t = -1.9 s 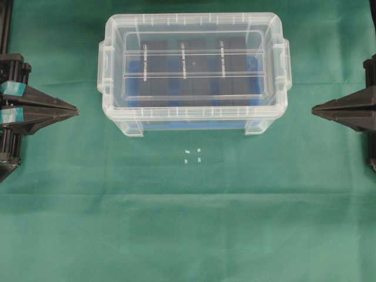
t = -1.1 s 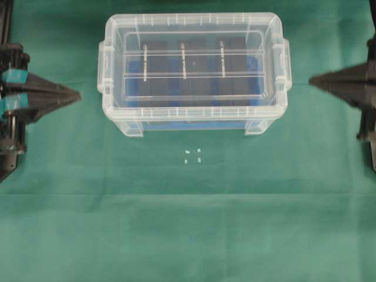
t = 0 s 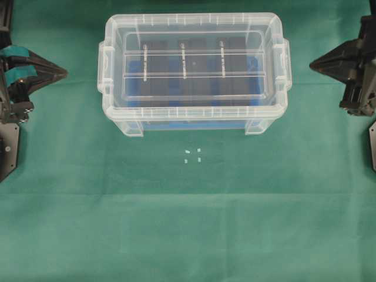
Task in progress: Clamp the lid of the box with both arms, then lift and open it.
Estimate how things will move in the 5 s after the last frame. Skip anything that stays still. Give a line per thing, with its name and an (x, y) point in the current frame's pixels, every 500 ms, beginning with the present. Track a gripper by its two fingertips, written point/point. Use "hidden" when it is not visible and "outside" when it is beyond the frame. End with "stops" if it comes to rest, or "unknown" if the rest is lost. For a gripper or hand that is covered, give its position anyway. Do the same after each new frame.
robot's left gripper: (67, 64)/(67, 64) (53, 70)/(54, 70) (48, 81)/(48, 82) (43, 81)/(43, 82) (54, 80)/(54, 80) (87, 70)/(87, 71) (102, 67)/(102, 68) (103, 67)/(103, 67) (103, 67)/(103, 67) (100, 62)/(100, 63) (100, 53)/(100, 54)
robot's right gripper: (318, 60)/(318, 58) (327, 70)/(328, 69) (336, 68)/(336, 66) (340, 69)/(340, 67) (329, 67)/(329, 65) (306, 61)/(306, 59) (287, 58)/(287, 57) (286, 58)/(286, 56) (285, 56)/(285, 55) (285, 51)/(285, 49) (289, 44)/(290, 42)

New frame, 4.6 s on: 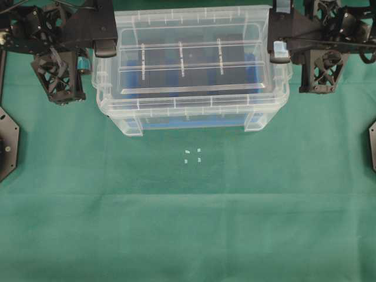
clear plastic lid: (192, 57) (193, 64) (194, 71) (195, 87) (196, 133) (189, 173) (187, 198) (187, 199) (186, 201) (189, 208) (191, 211)
robot's left gripper: (100, 61)/(100, 62) (99, 52)/(99, 52) (100, 56)/(100, 57) (101, 86)/(101, 87) (101, 129)/(101, 130) (97, 163)/(97, 164) (93, 189)/(93, 190) (94, 189)/(94, 190) (96, 191)/(96, 191) (106, 206)/(106, 206) (113, 208)/(113, 209)
robot's right gripper: (286, 49)/(286, 47) (290, 42)/(291, 40) (291, 44)/(291, 42) (289, 76)/(289, 74) (290, 118)/(290, 116) (287, 160)/(286, 158) (283, 186)/(283, 184) (283, 187)/(283, 185) (280, 189)/(280, 187) (275, 195)/(275, 194) (275, 200)/(275, 198)

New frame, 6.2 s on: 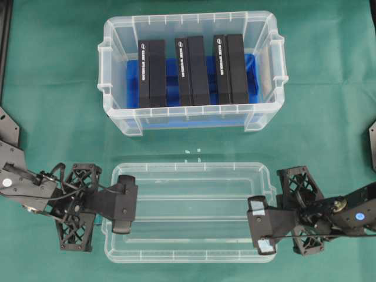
clear plastic lid: (190, 211) (190, 203) stops
robot's left gripper: (112, 206)/(112, 207) (99, 196)/(99, 196) (85, 192)/(85, 193) (91, 197)/(91, 197) (100, 214)/(100, 215) (103, 222)/(103, 222) (113, 230)/(112, 231) (132, 156)/(132, 157) (124, 74)/(124, 75) (106, 44)/(107, 45) (99, 43)/(99, 44)
robot's right gripper: (270, 204)/(270, 202) (283, 193)/(283, 191) (293, 190)/(293, 189) (289, 193)/(289, 191) (284, 202)/(284, 200) (281, 212)/(281, 210) (263, 202)/(263, 200) (257, 135)/(258, 133) (285, 49)/(286, 46) (306, 15)/(307, 13) (304, 16)/(305, 13)

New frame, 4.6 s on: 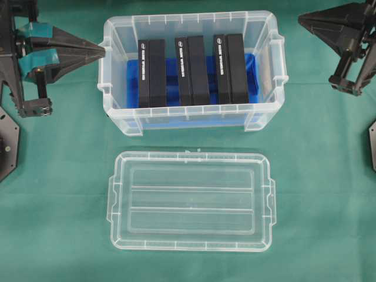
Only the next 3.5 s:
robot's left gripper: (104, 44)/(104, 44) (98, 43)/(98, 43) (99, 42)/(99, 43) (99, 42)/(99, 43) (102, 68)/(102, 69) (104, 76)/(104, 77) (103, 76)/(103, 77) unknown
robot's right gripper: (307, 13)/(308, 11) (304, 16)/(305, 13) (304, 16)/(305, 14) (304, 16)/(305, 14) (297, 33)/(298, 31) (294, 43)/(295, 41) (294, 43)/(295, 41) unknown

